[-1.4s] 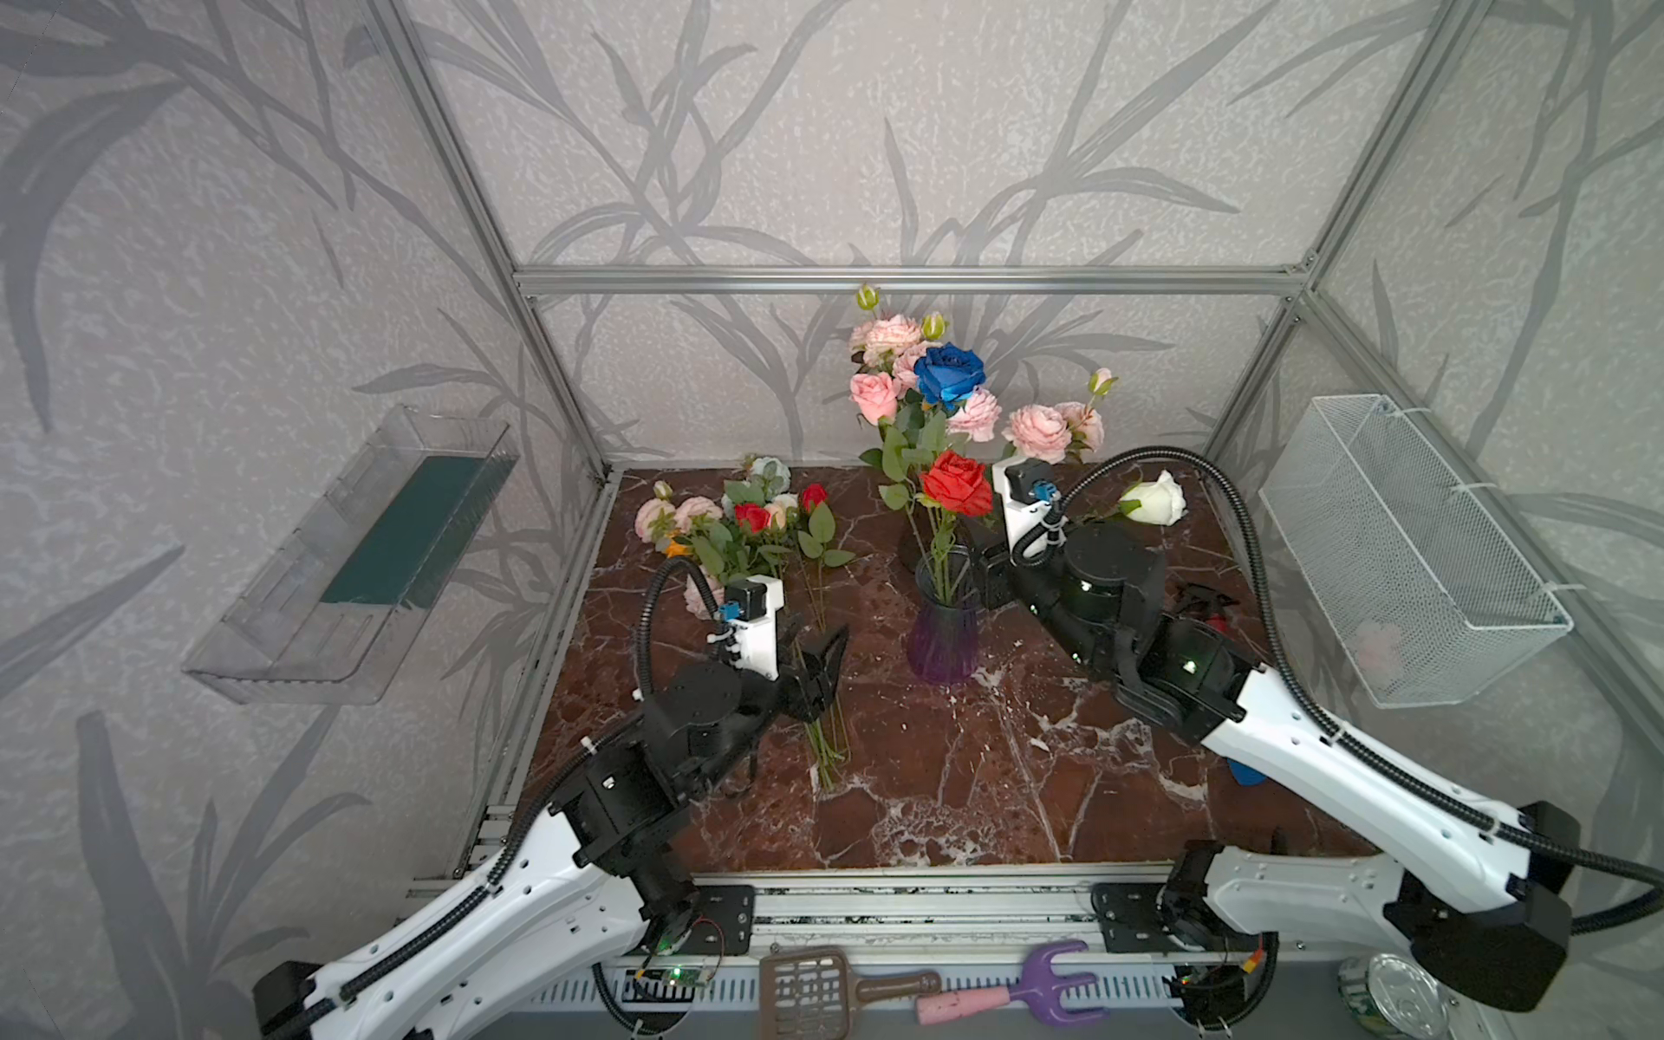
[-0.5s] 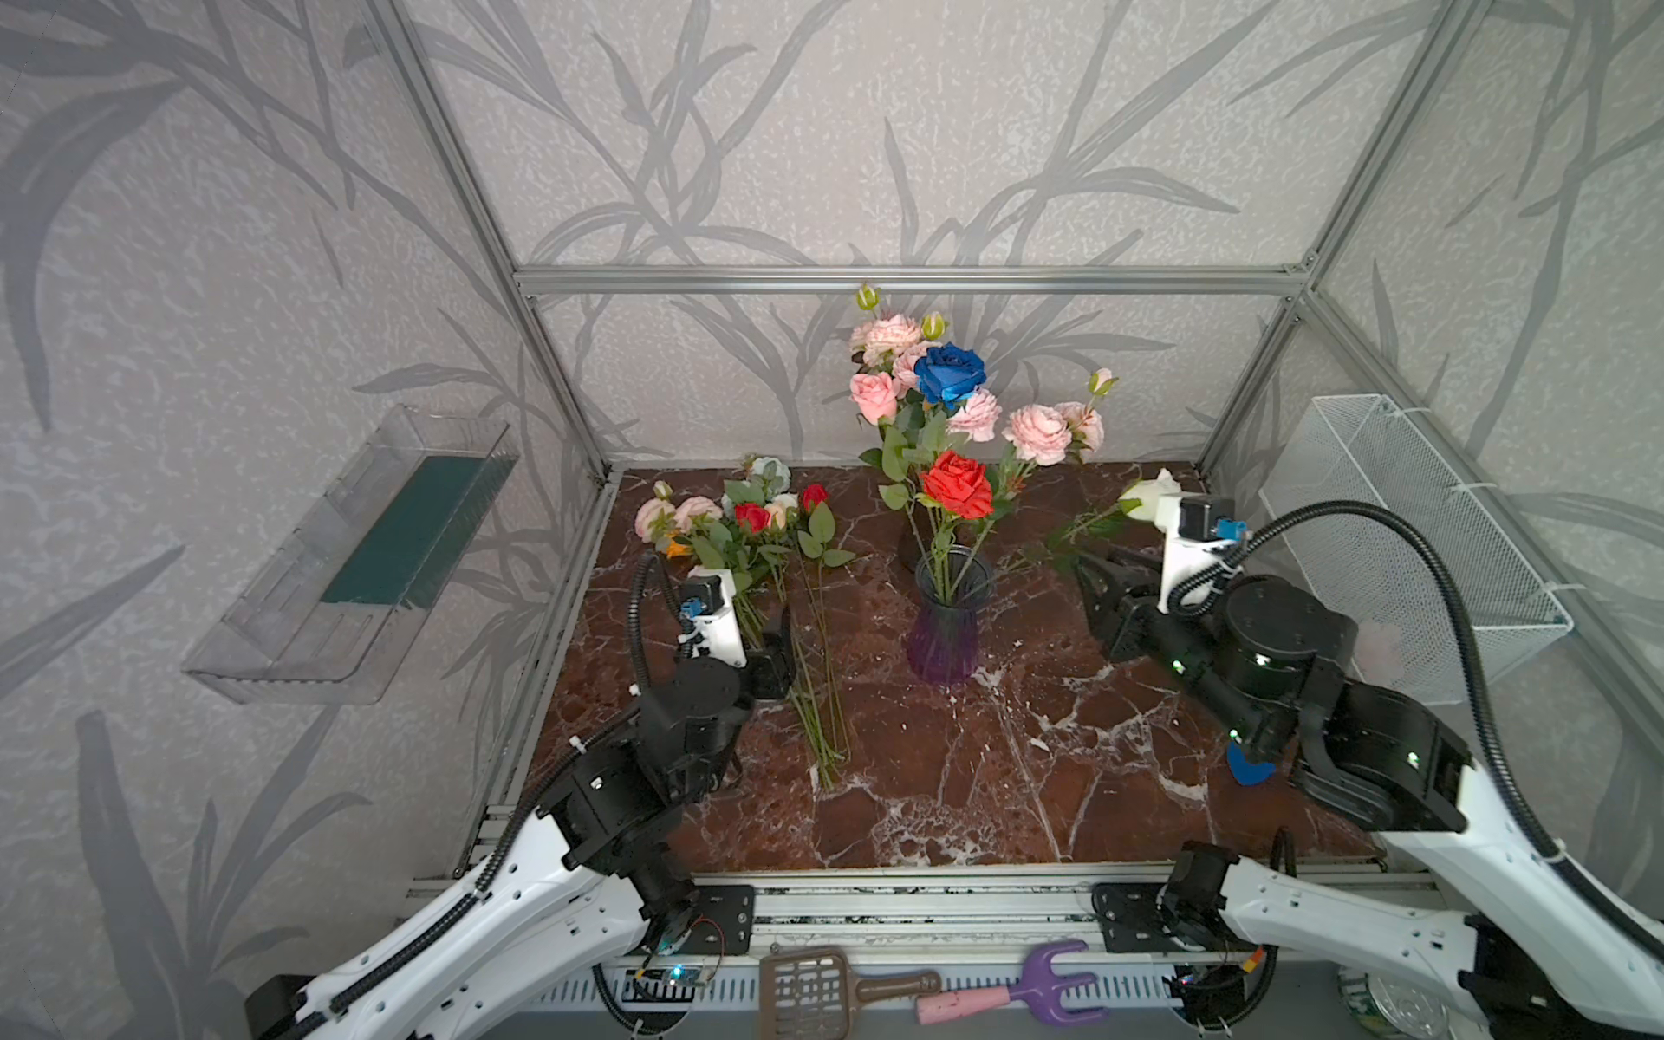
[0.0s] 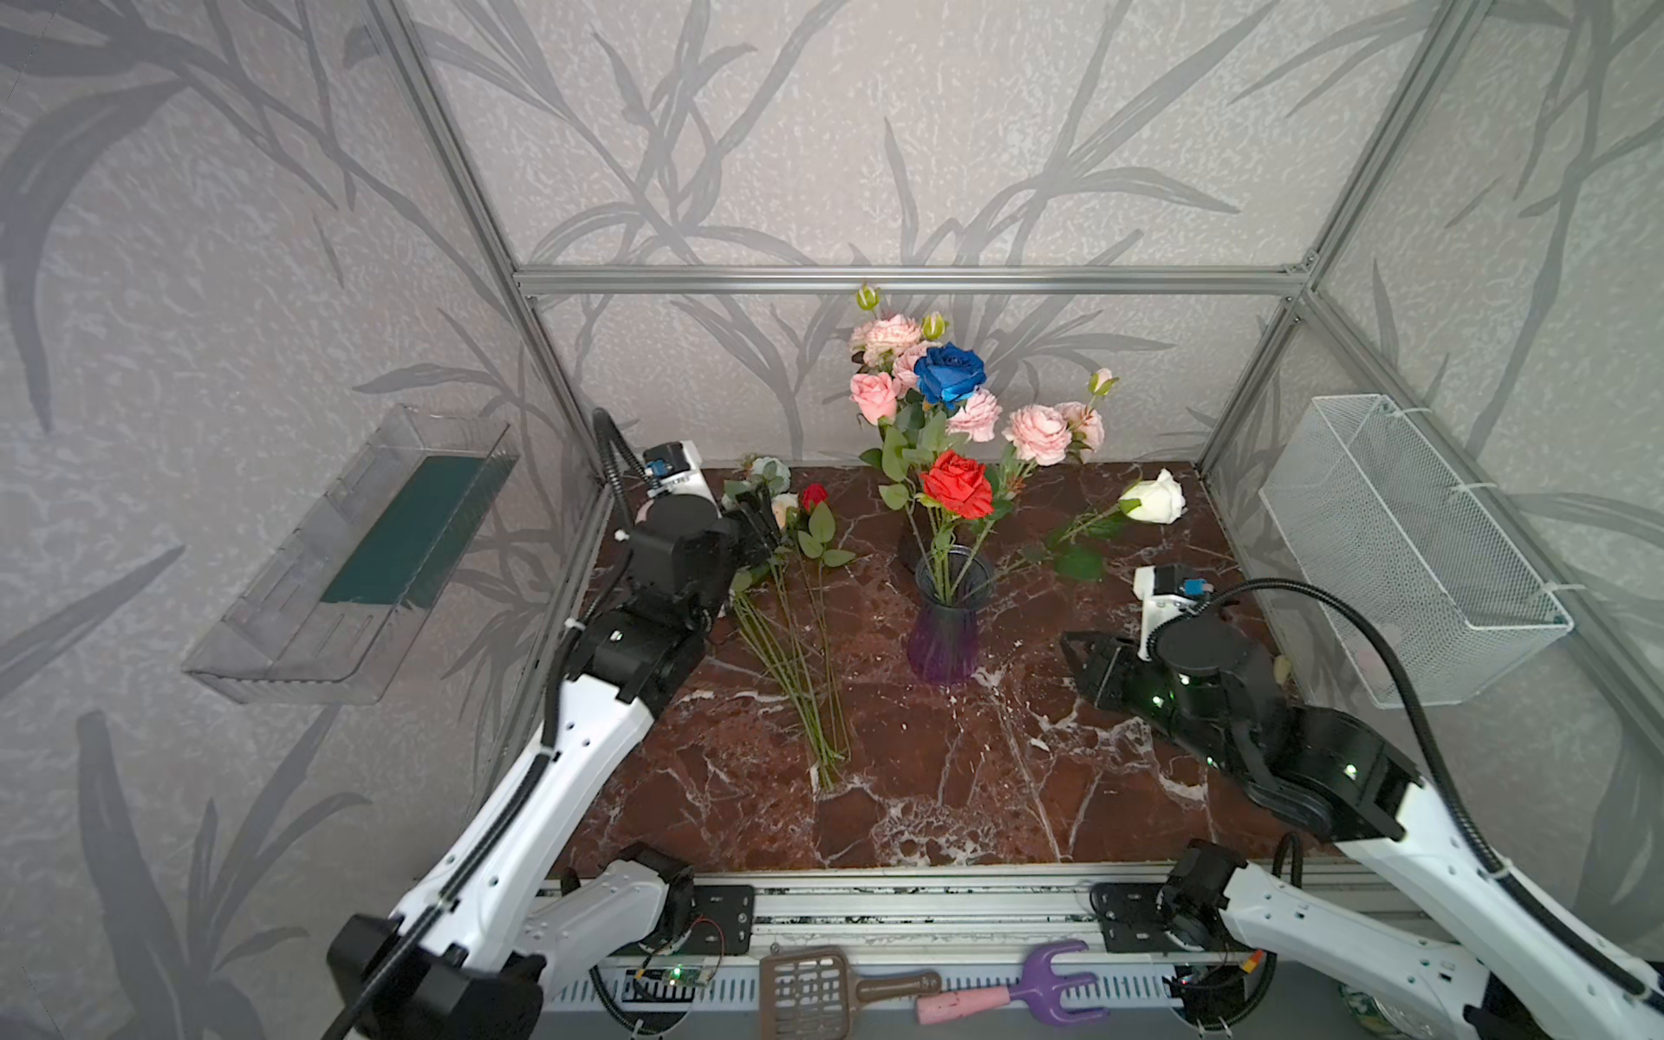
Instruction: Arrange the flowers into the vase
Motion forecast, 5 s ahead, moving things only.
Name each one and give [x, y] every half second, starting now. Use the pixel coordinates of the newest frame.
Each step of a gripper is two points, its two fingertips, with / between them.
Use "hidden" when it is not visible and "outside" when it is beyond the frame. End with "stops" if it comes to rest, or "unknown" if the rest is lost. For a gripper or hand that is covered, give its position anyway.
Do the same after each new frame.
purple glass vase: [944, 624] [944, 624] [944, 624] [944, 624] [944, 624] [968, 617] [1014, 589] [1041, 548] [1068, 507] stops
large red rose: [949, 530] [949, 530] [949, 530] [949, 530] [949, 531] [977, 526] [1031, 500] [1060, 462] [1089, 424] [1099, 416] [1102, 412]
robot's right gripper: [1062, 636]/[1084, 642] [996, 623]/[1024, 634] [979, 579]/[1009, 594] [979, 569]/[1003, 579] [976, 572]/[986, 574] [992, 569]/[997, 571] [1072, 549]/[1076, 551] [1088, 484]/[1093, 487] [1110, 465]/[1114, 467] [1103, 460]/[1120, 472] [1114, 444]/[1141, 462]

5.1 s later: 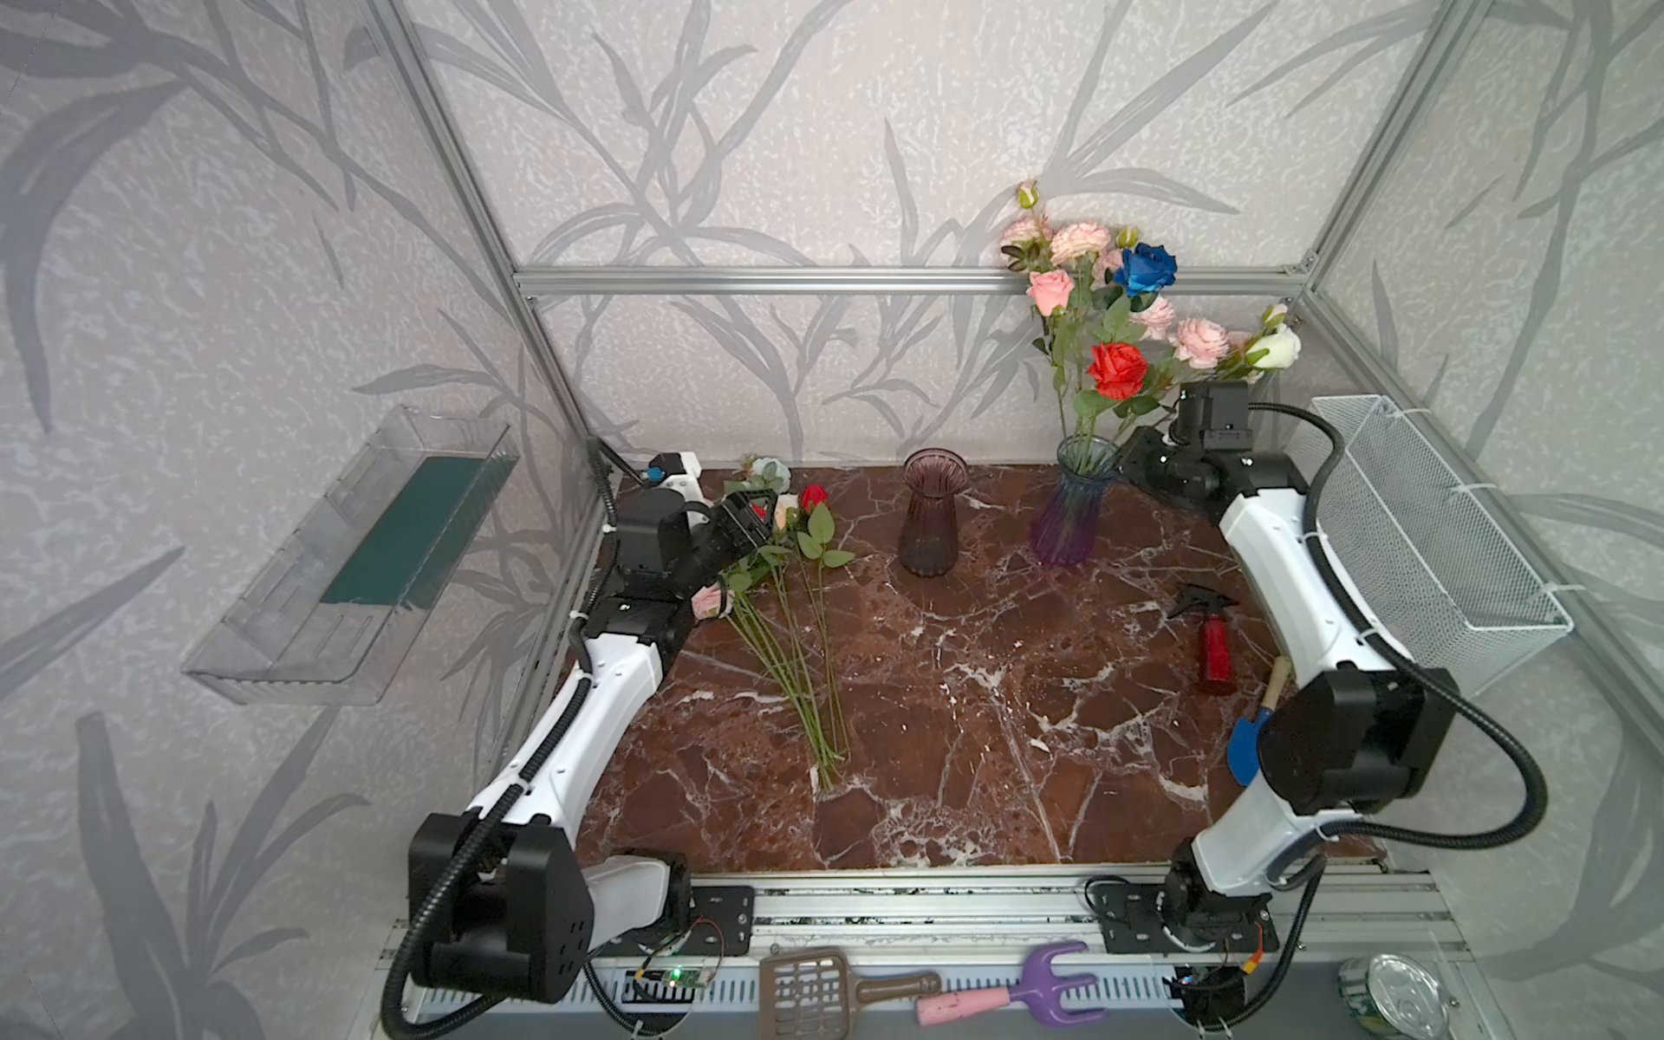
dark red glass vase: [931, 512] [931, 512] [931, 512] [929, 512] [927, 512] [926, 512] [933, 553] [940, 594] [946, 632] stops
robot's left gripper: [748, 509]/[771, 493] [768, 513]/[786, 497] [797, 524]/[812, 508] [797, 522]/[812, 506] [797, 521]/[811, 505] [797, 521]/[811, 505] [796, 520]/[810, 506] [791, 528]/[806, 514] [790, 531]/[806, 518] [789, 528]/[805, 516] [788, 565]/[805, 557]
robot's right gripper: [1116, 452]/[1145, 471] [1071, 500]/[1102, 513] [969, 468]/[1000, 476] [940, 453]/[968, 459] [948, 469]/[963, 472] [949, 472]/[954, 474] [961, 518]/[965, 520] [976, 567]/[980, 568] [981, 600]/[985, 602] [969, 589]/[989, 595] [1064, 587]/[1092, 592]

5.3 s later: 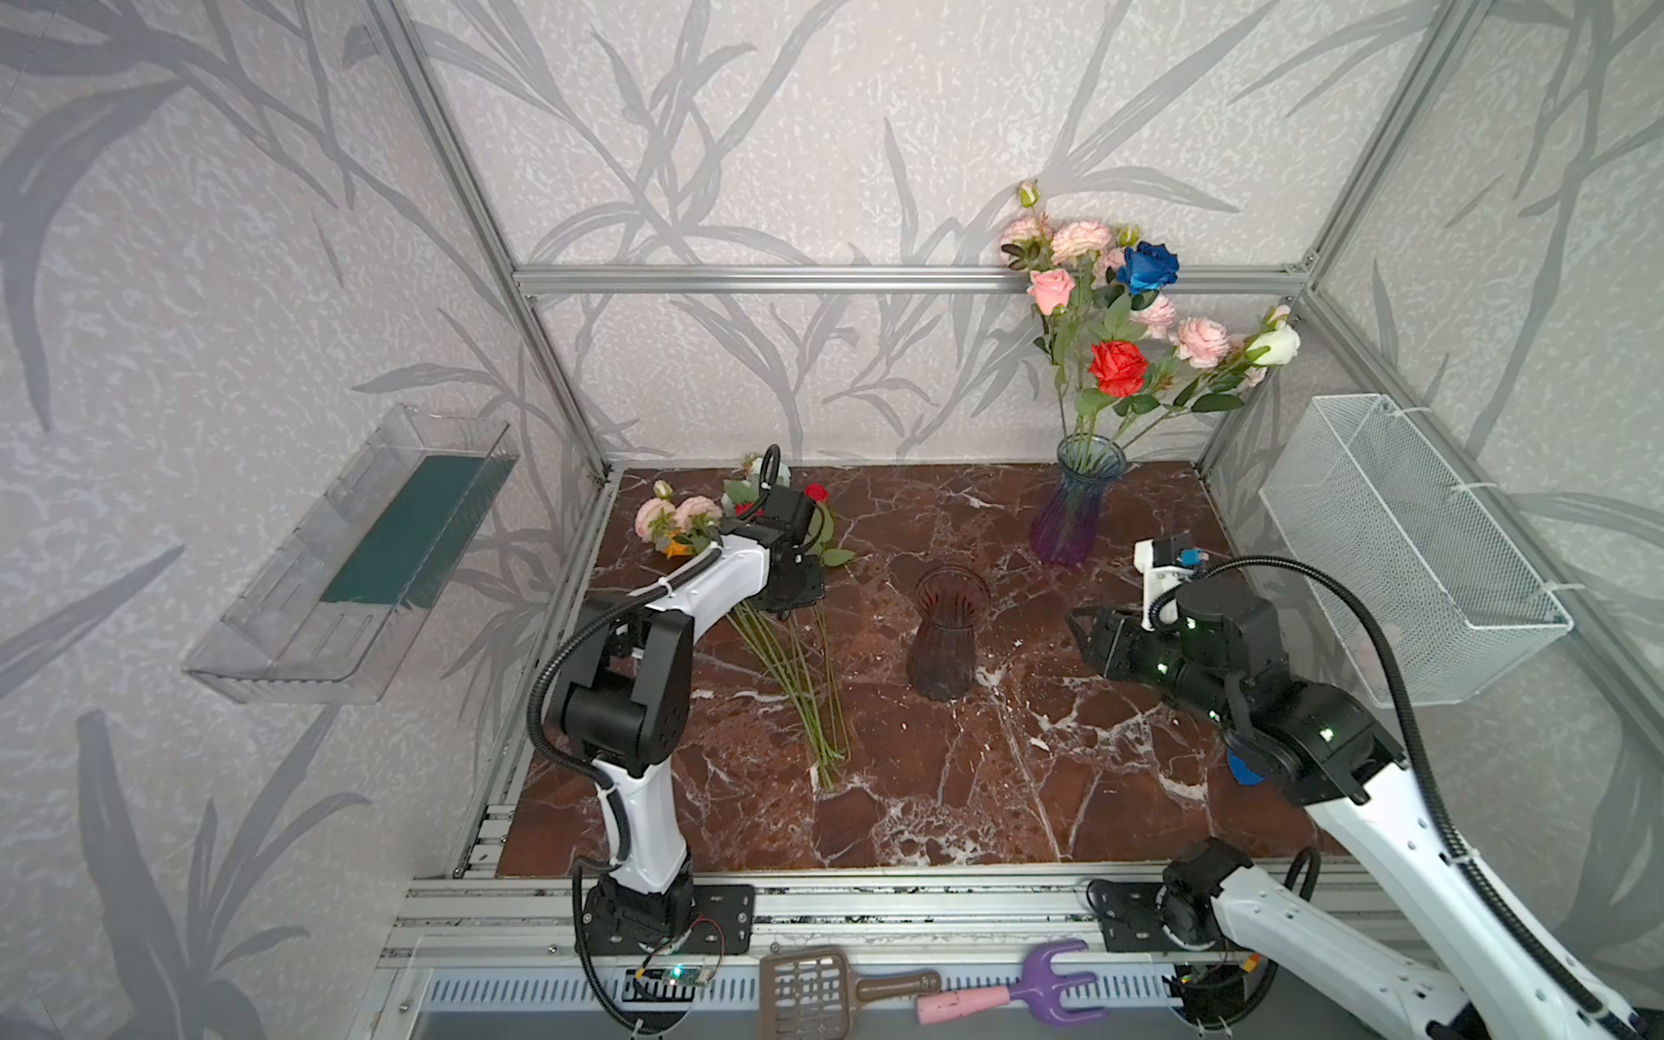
cream rose: [796, 614] [796, 614] [790, 614] [825, 565] [860, 516] [881, 486] [903, 461] [971, 368] [984, 398] [955, 484] [949, 499]
robot's left gripper: [794, 599]/[807, 596] [785, 613]/[788, 613] [790, 610]/[790, 610] [796, 545]/[796, 545] [854, 524]/[854, 524] [879, 527]/[879, 527] [862, 517]/[878, 526] [767, 498]/[791, 492] [762, 500]/[783, 491] [766, 504]/[785, 494] [771, 517]/[787, 506]
robot's right gripper: [1069, 613]/[1098, 617] [1074, 628]/[1103, 632] [1076, 630]/[1105, 634] [1073, 626]/[1101, 630] [986, 595]/[1010, 590] [870, 570]/[891, 562] [869, 556]/[870, 556] [941, 451]/[942, 451] [957, 469]/[958, 469] [950, 524]/[960, 521] [972, 533]/[986, 530]

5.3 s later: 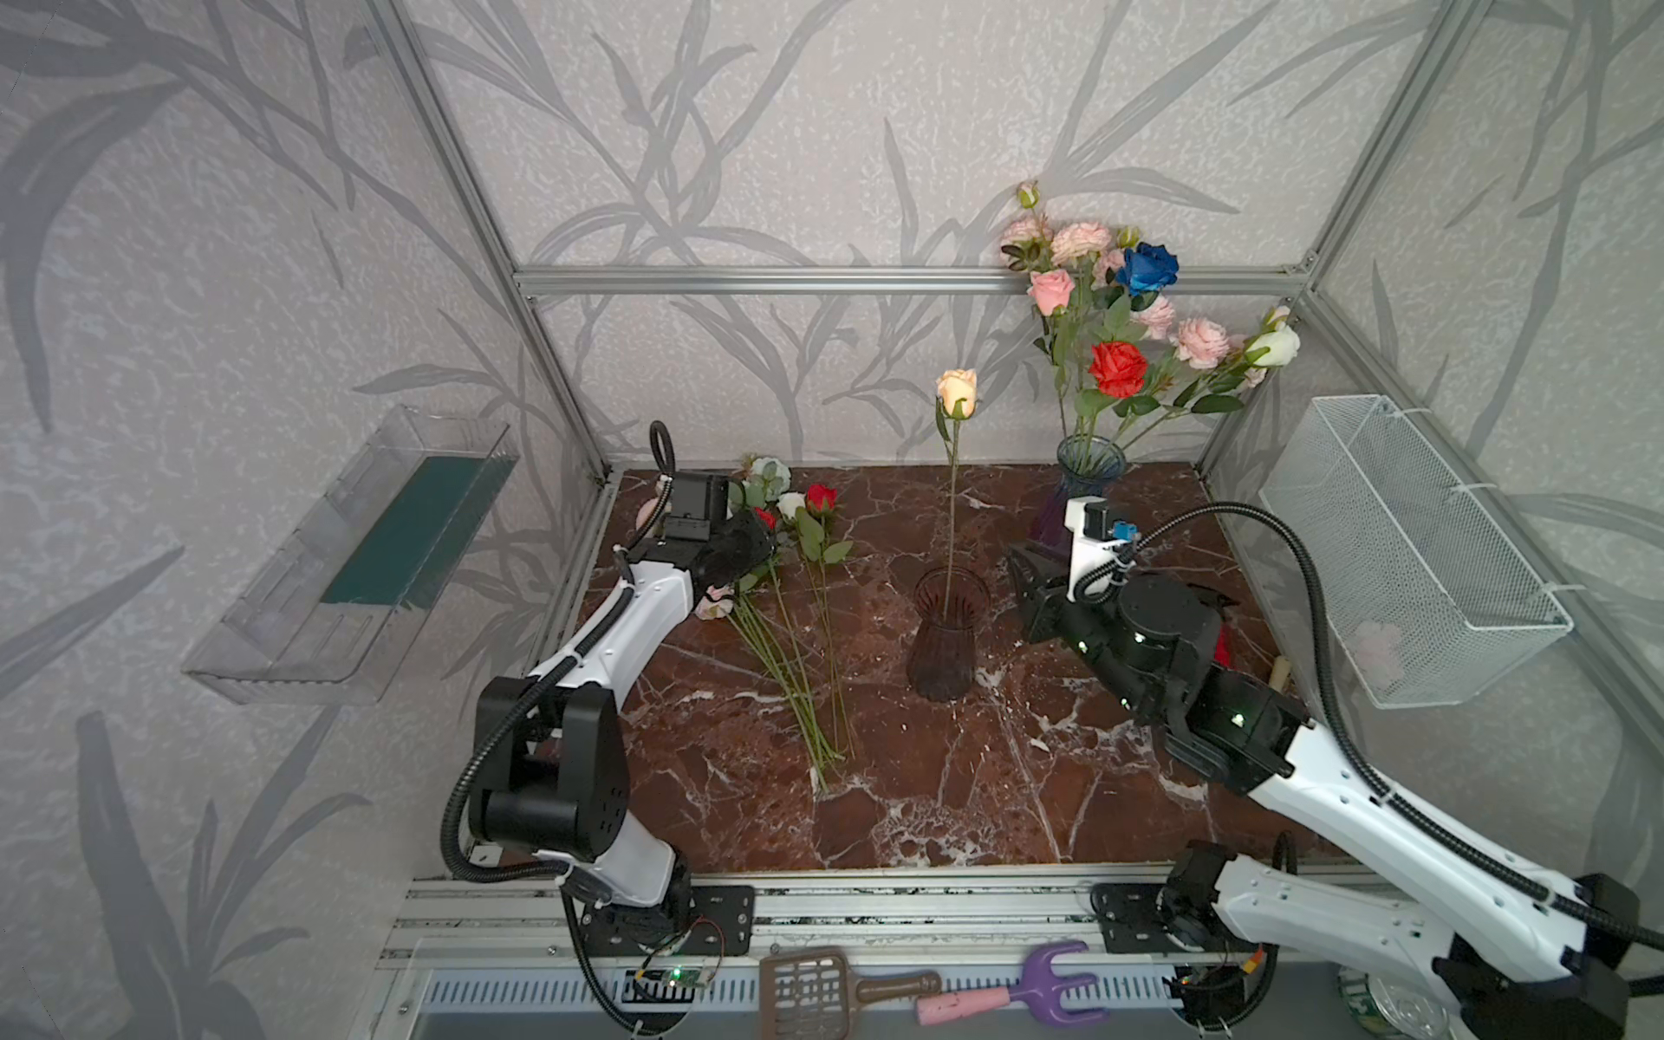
light blue flower spray: [775, 567] [775, 567] [775, 567] [772, 509] [770, 423] [869, 359] [931, 400] [1059, 355] [1282, 278] [1201, 330] [1097, 403]
robot's left gripper: [758, 546]/[772, 536] [777, 600]/[793, 593] [795, 617]/[795, 617] [780, 555]/[780, 555] [783, 524]/[784, 524] [875, 549]/[875, 549] [907, 583]/[907, 584] [866, 562]/[897, 587] [734, 532]/[784, 530] [691, 540]/[735, 521] [699, 543]/[741, 523]
robot's right gripper: [1010, 549]/[1027, 545] [1028, 558]/[1049, 555] [1030, 559]/[1052, 555] [1034, 563]/[1055, 560] [1021, 551]/[1045, 546] [947, 513]/[980, 497] [876, 526]/[888, 519] [897, 507]/[898, 507] [1053, 406]/[1055, 406] [1056, 429]/[1058, 429] [1020, 493]/[1021, 493]

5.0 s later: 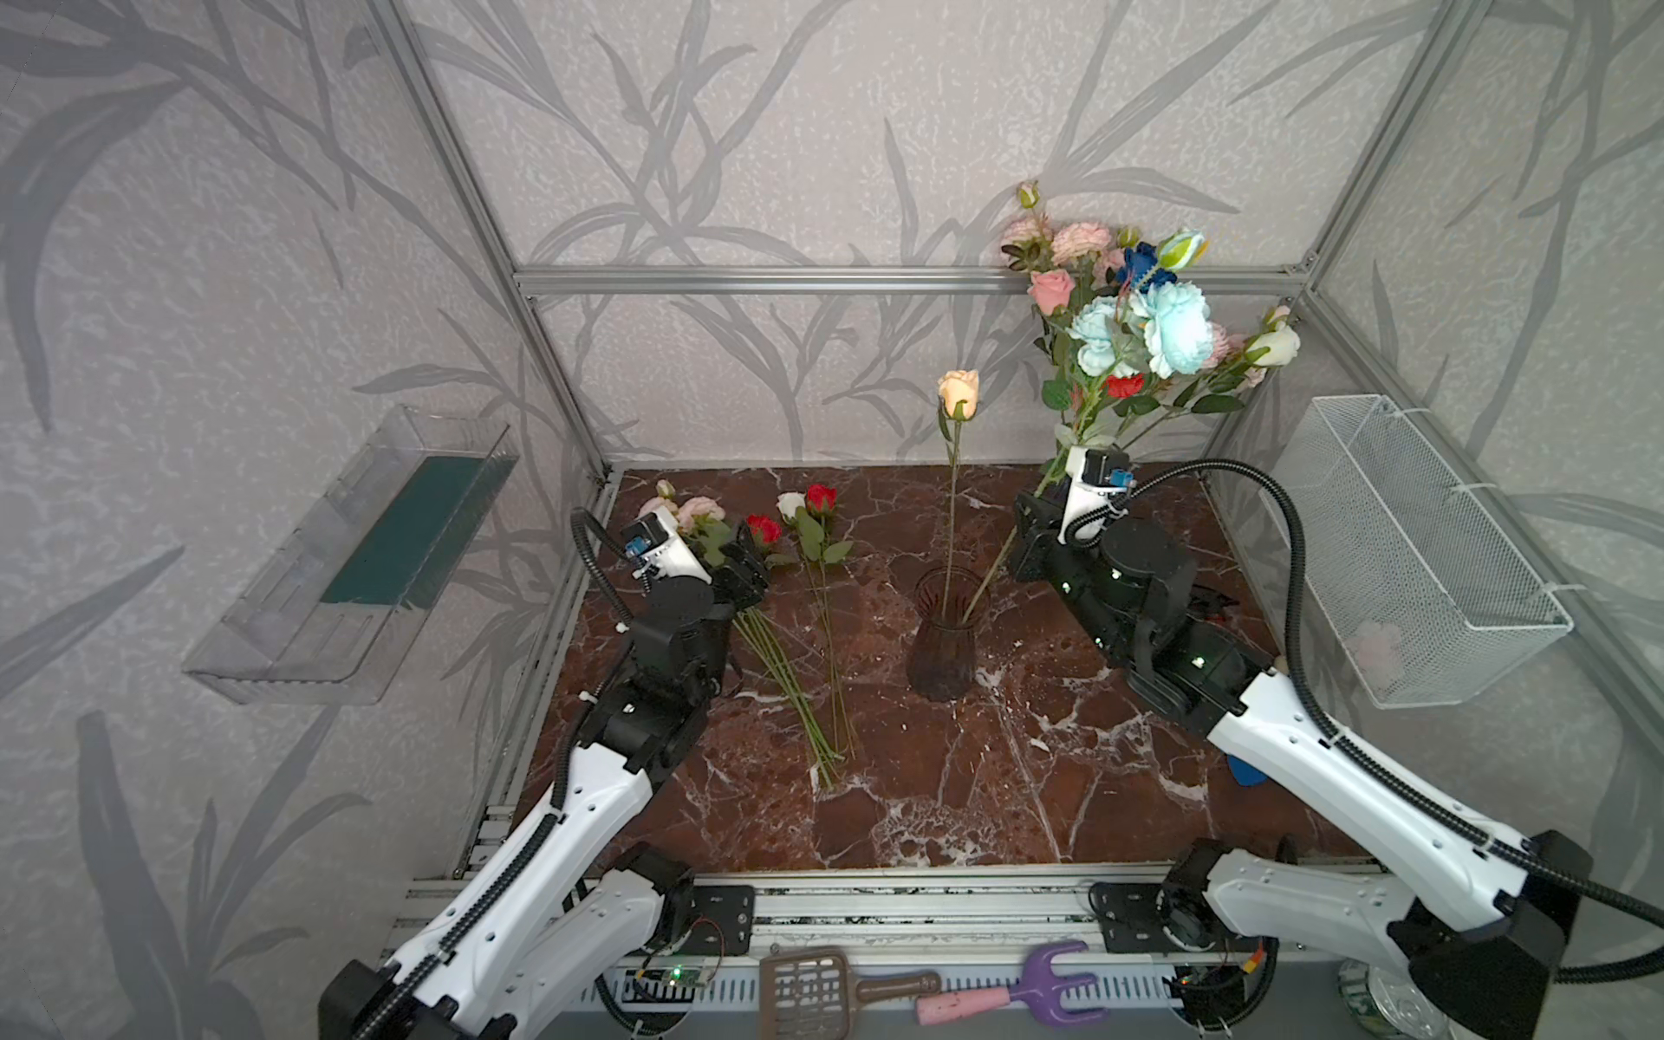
light blue flower spray: [1097, 403] [1082, 437] [1069, 464] [1104, 482] [1108, 495] [1108, 499] [1109, 505] [1115, 515] stops
robot's left gripper: [699, 544]/[741, 524] [706, 546]/[747, 527] [713, 549]/[753, 529] [718, 548]/[758, 529] [724, 554]/[763, 535] [727, 559]/[759, 537] [765, 568]/[785, 554] [812, 602]/[835, 596] [815, 681]/[836, 677] [825, 673]/[842, 671] [830, 680]/[832, 680]
robot's right gripper: [1020, 493]/[1021, 493] [1009, 508]/[1020, 508] [1000, 516]/[1022, 516] [988, 526]/[1017, 524] [981, 531]/[1008, 528] [966, 550]/[990, 540] [983, 561]/[1003, 552] [992, 579]/[1012, 571] [1015, 613]/[1034, 605] [1031, 622]/[1050, 615] [1037, 623]/[1056, 616]

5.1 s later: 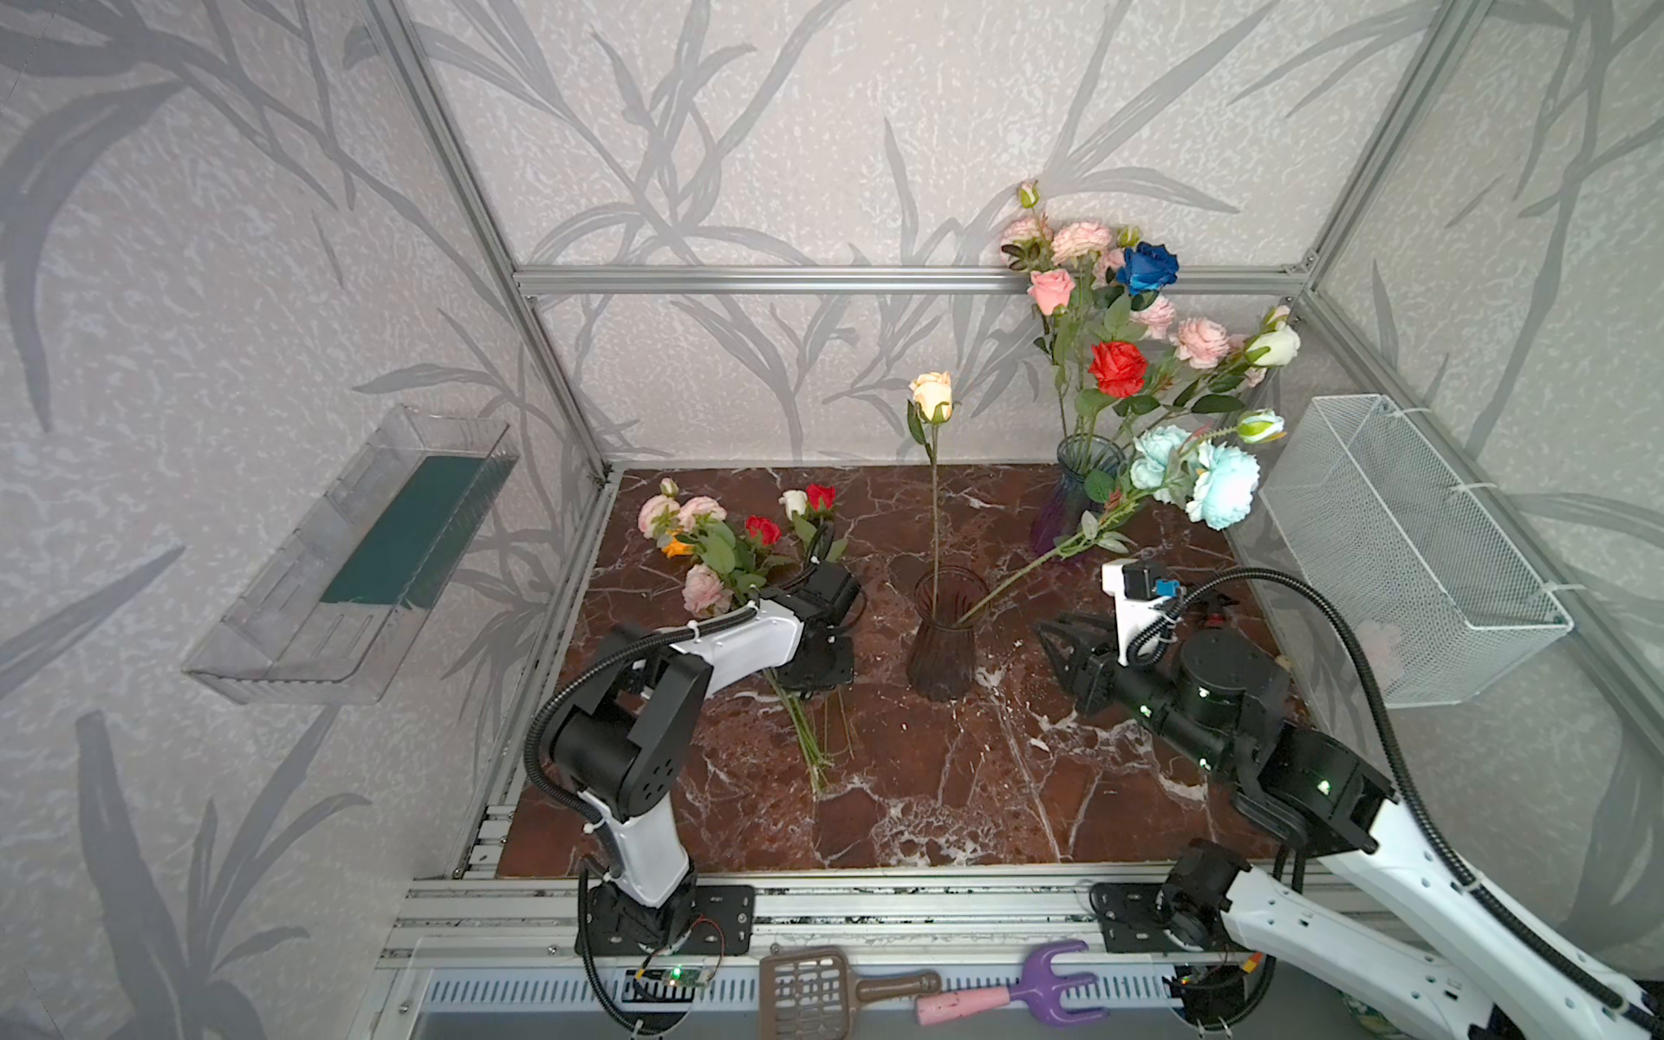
white long-stemmed rose: [811, 614] [811, 595] [786, 508] [788, 400] [841, 360] [874, 385] [918, 403] [934, 409] [942, 404] [961, 389] [996, 356]
robot's left gripper: [831, 680]/[831, 680] [830, 649]/[830, 649] [813, 606]/[813, 606] [802, 540]/[802, 540] [855, 548]/[855, 548] [869, 562]/[869, 562] [899, 588]/[899, 588] [903, 592]/[903, 592] [903, 593]/[903, 593] [838, 558]/[882, 586] [760, 542]/[813, 547]
robot's right gripper: [1037, 623]/[1057, 616] [1042, 625]/[1061, 618] [1048, 628]/[1067, 621] [1042, 599]/[1060, 590] [1048, 584]/[1067, 577] [972, 525]/[995, 514] [908, 477]/[930, 465] [914, 470]/[926, 464] [912, 465]/[913, 464] [942, 452]/[944, 452] [993, 415]/[994, 415]

